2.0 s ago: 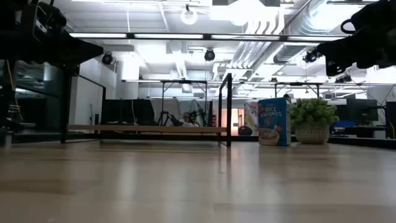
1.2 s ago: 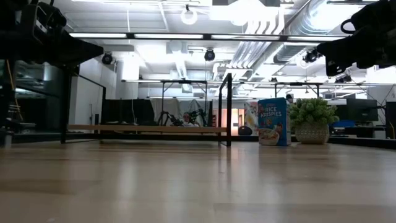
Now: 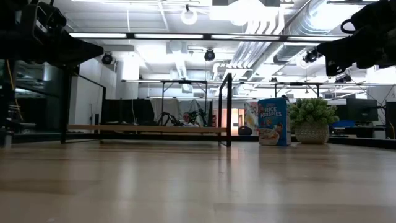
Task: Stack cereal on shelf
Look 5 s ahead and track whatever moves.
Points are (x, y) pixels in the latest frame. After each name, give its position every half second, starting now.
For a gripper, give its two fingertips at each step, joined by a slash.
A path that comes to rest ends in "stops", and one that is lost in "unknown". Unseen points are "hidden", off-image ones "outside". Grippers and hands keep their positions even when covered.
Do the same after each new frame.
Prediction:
blue Rice Krispies cereal box: (274, 122) (274, 122) (274, 122) (274, 122) (274, 122) (274, 122) (275, 118) (239, 30) (198, 53) (201, 100) (205, 103)
robot's right gripper: (317, 50)/(317, 50) (317, 50)/(317, 50) outside (279, 69)/(286, 73) (263, 90)/(274, 93) (267, 110)/(277, 109) (270, 107)/(274, 107) (238, 15)/(242, 18) (196, 48)/(201, 50) (197, 92)/(203, 92) (203, 96)/(209, 96)

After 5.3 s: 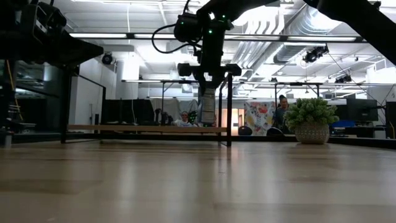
robot's left gripper: (104, 52)/(103, 51) (104, 51)/(103, 51) (104, 51)/(103, 51) (104, 51)/(103, 51) (104, 51)/(103, 51) (104, 52)/(103, 51) (104, 52)/(103, 51) (104, 50)/(104, 50) outside outside (56, 23)/outside
robot's right gripper: (203, 96)/(209, 96) (201, 96)/(211, 96) (199, 96)/(212, 96) (200, 91)/(212, 91) (199, 77)/(211, 77) (237, 44)/(245, 43) (287, 35)/(289, 44) outside/(275, 9) (271, 2)/(267, 16) stops

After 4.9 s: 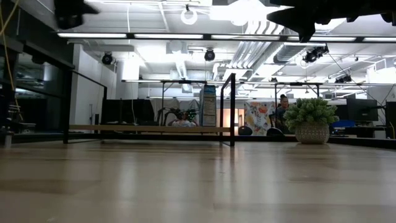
blue Rice Krispies cereal box: hidden hidden hidden hidden hidden hidden hidden hidden hidden (9, 4) (92, 16)
robot's left gripper: (89, 16)/outside outside outside outside outside outside outside outside outside outside outside

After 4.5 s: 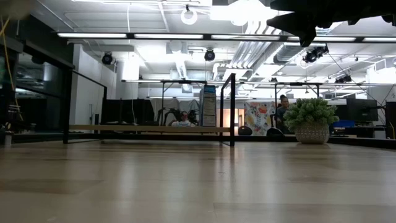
blue Rice Krispies cereal box: (9, 4) (92, 16) (155, 46) (179, 87) (185, 99) (184, 101) (181, 101) stops
robot's left gripper: outside outside (166, 40)/(172, 36) (173, 79)/(179, 77) (179, 88)/(185, 87) (178, 89)/(184, 87) (176, 90)/(184, 88) (175, 90)/(186, 88) (176, 90)/(186, 87) (181, 83)/(191, 79) (177, 67)/(186, 64)
robot's right gripper: (270, 6)/(266, 21) (270, 6)/(266, 21) (270, 7)/(266, 22) (270, 12)/(267, 27) stops

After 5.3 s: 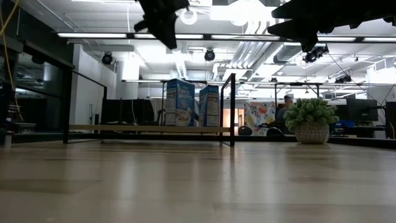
blue Rice Krispies cereal box: (180, 103) (180, 103) (179, 103) (179, 103) (179, 103) (182, 103) (186, 103) (190, 104) (192, 104) stops
robot's left gripper: (173, 47)/(174, 47) (167, 95)/(167, 95) (172, 101)/(172, 101) (180, 99)/(180, 99) (171, 103)/(171, 103) (173, 105)/(173, 105) (181, 96)/(181, 96) (194, 95)/(194, 95) (196, 96)/(196, 96) (173, 100)/(173, 100) (183, 115)/(183, 115)
robot's right gripper: (271, 14)/(267, 29) (271, 15)/(267, 29) (271, 15)/(267, 30) (271, 22)/(268, 35) (270, 25)/(268, 38) stops

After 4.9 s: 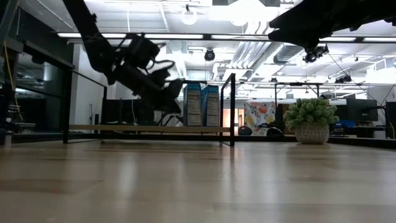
robot's left gripper: (181, 114)/(181, 114) (186, 114)/(186, 114) (182, 110)/(182, 110) (186, 115)/(186, 115) (191, 105)/(191, 105) (192, 101)/(192, 101) (193, 98)/(193, 98) (192, 82)/(192, 82) outside outside outside
robot's right gripper: (269, 25)/(267, 36) (269, 25)/(267, 36) (269, 26)/(267, 37) (269, 27)/(268, 37) (269, 27)/(268, 38) (269, 27)/(268, 38) (268, 25)/(267, 36) (269, 26)/(267, 36) (269, 2)/(266, 18) stops

